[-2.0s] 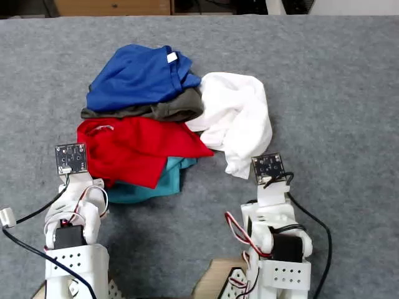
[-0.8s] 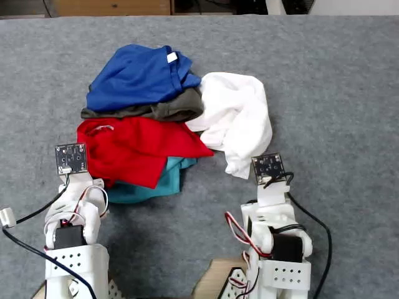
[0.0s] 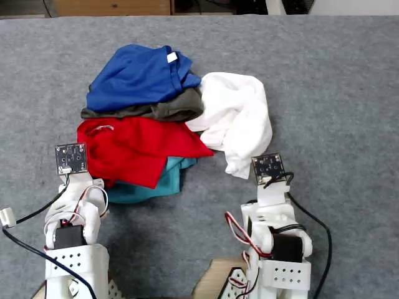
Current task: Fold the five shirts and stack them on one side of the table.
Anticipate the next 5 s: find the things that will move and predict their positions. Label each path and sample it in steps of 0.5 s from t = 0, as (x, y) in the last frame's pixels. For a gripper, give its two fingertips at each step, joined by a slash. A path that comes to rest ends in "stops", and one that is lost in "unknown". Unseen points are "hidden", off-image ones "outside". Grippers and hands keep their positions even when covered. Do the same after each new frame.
red shirt: (135, 148) (135, 148) (135, 148) (135, 148) (135, 148) (135, 148) (135, 148) (135, 148) (135, 146) (135, 143) (132, 137)
white shirt: (234, 118) (234, 118) (234, 118) (234, 118) (234, 118) (234, 118) (234, 118) (234, 118) (235, 118) (236, 117) (245, 112)
left gripper: (84, 198)/(89, 198) (84, 198)/(89, 198) (82, 198)/(87, 198) (75, 197)/(81, 196) (72, 185)/(79, 183) (69, 173)/(77, 171) (73, 165)/(88, 163) (84, 159)/(107, 158) (90, 157)/(106, 155) (97, 154)/(105, 151) (98, 135)/(103, 132)
right gripper: (263, 203)/(258, 204) (262, 203)/(257, 204) (262, 203)/(257, 204) (263, 195)/(256, 197) (270, 157)/(255, 160) (277, 120)/(253, 124) (277, 101)/(251, 104) (274, 95)/(248, 95) (272, 95)/(254, 95) (269, 96)/(260, 96) (282, 95)/(276, 94)

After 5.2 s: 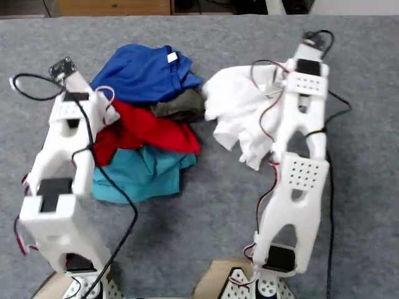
blue shirt: (142, 76) (143, 75) (143, 76) (135, 75) (75, 77) (69, 78) (64, 78) stops
dark gray shirt: (152, 105) (157, 106) (158, 109) (145, 109) (62, 114) (52, 115) (44, 115) stops
red shirt: (130, 133) (125, 130) (123, 132) (109, 131) (34, 145) (28, 147) (22, 148) (22, 148) stops
teal shirt: (139, 171) (139, 171) (139, 171) (136, 167) (128, 159) (128, 159) (128, 159) (111, 151) (69, 130) (56, 124) (56, 125)
white shirt: (250, 110) (261, 107) (261, 107) (259, 107) (257, 107) stops
left gripper: (97, 123)/(102, 121) (92, 101)/(102, 97) (128, 120)/(137, 120) (115, 112)/(121, 112) (28, 116)/(34, 113) (57, 104)/(85, 97) (91, 105)/(133, 97) (97, 125)/(122, 123) (35, 98)/(44, 95) (16, 93)/(21, 91) outside
right gripper: (291, 93)/(286, 93) (308, 95)/(303, 93) (307, 95)/(302, 93) (305, 96)/(300, 94) (301, 96)/(296, 94) (300, 96)/(295, 94) stops

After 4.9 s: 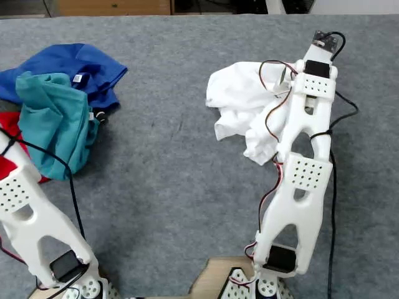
blue shirt: (64, 78) (64, 78) (64, 78) (64, 78) (57, 75) (48, 73) (45, 73) stops
dark gray shirt: (44, 115) (44, 115) (44, 115) (44, 115) (34, 112) (24, 109) hidden (22, 109) stops
red shirt: (19, 148) (19, 148) (19, 148) (19, 148) (13, 148) (7, 149) (5, 152) stops
teal shirt: (56, 125) (56, 125) (58, 127) (64, 130) (50, 124) (32, 122) (26, 125) stops
white shirt: (254, 107) (254, 107) (254, 107) (254, 107) (254, 107) (254, 107) (254, 107) (246, 109) (241, 110) stops
left gripper: outside (0, 87)/(14, 73) (50, 109)/(62, 104) (81, 128)/(90, 127) (62, 129)/(67, 127) (25, 122)/(31, 119) (57, 94)/(69, 91) (111, 115)/(125, 115) (106, 120)/(117, 118) (103, 120)/(113, 117) (103, 120)/(113, 117)
right gripper: (297, 95)/(292, 93) (297, 95)/(292, 93) (297, 94)/(292, 92) (297, 94)/(292, 92) (297, 94)/(292, 92) (297, 94)/(292, 92) (297, 94)/(292, 92) (284, 93)/(279, 92) (272, 87)/(257, 88) (256, 71)/(238, 74) (237, 80)/(224, 83)

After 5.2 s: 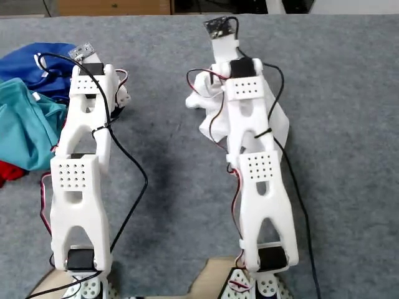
right gripper: (229, 86)/(219, 88) (266, 72)/(259, 73) (292, 58)/(285, 57) (300, 49)/(293, 47) (282, 61)/(274, 60) (261, 79)/(253, 79) stops

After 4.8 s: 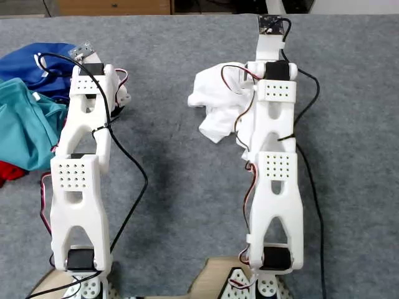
white shirt: (239, 110) (239, 110) (242, 108) (254, 103) (257, 101) (261, 99) (261, 99) (260, 97) (222, 103) (175, 112) (168, 116)
left gripper: (103, 120)/(113, 117) (103, 120)/(113, 117) (113, 120)/(124, 119) (160, 121)/(174, 124) (178, 118)/(195, 114) (197, 114)/(215, 104) (203, 117)/(211, 113) (197, 107)/(202, 105) (142, 103)/(147, 101) (75, 101)/(80, 98) (70, 141)/(76, 139)
right gripper: (261, 80)/(256, 80) (260, 78)/(255, 78) (266, 77)/(261, 77) (290, 76)/(285, 75) (296, 75)/(291, 74) (302, 75)/(297, 73) (303, 75)/(298, 73) (303, 75)/(298, 73) (297, 71)/(286, 73) (291, 67)/(271, 73) (207, 88)/(191, 97)

